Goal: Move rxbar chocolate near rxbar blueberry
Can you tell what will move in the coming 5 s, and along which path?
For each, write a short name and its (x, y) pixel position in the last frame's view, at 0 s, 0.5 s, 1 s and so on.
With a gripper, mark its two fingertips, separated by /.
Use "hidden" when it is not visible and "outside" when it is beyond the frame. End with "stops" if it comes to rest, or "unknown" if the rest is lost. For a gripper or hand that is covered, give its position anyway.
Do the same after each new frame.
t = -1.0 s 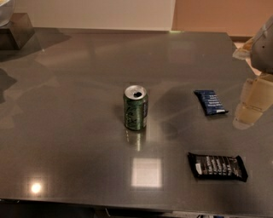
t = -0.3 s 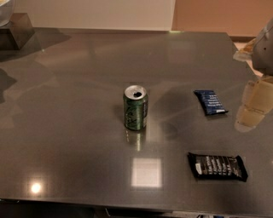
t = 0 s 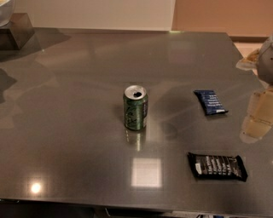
black chocolate rxbar: (218, 167) (218, 167) (218, 167) (218, 167) (218, 167) (218, 167) (218, 169) (223, 176) (225, 166) (230, 139) (235, 115)
robot gripper: (237, 66)/(247, 140) (231, 84)/(247, 161) (223, 103)/(243, 181) (216, 119)/(239, 197) (212, 134)/(235, 204) (209, 146)/(229, 200) (209, 155)/(220, 182) (213, 162)/(224, 186) (217, 152)/(225, 173) (224, 126)/(229, 144) (229, 105)/(232, 119)

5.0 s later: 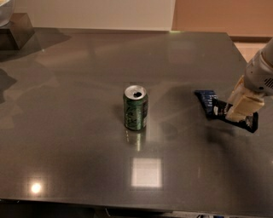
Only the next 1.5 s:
black chocolate rxbar: (235, 115) (236, 106) (228, 106) (219, 110)
robot gripper: (229, 105)/(232, 119) (231, 96)/(233, 110) (232, 90)/(233, 106) (233, 86)/(233, 105)

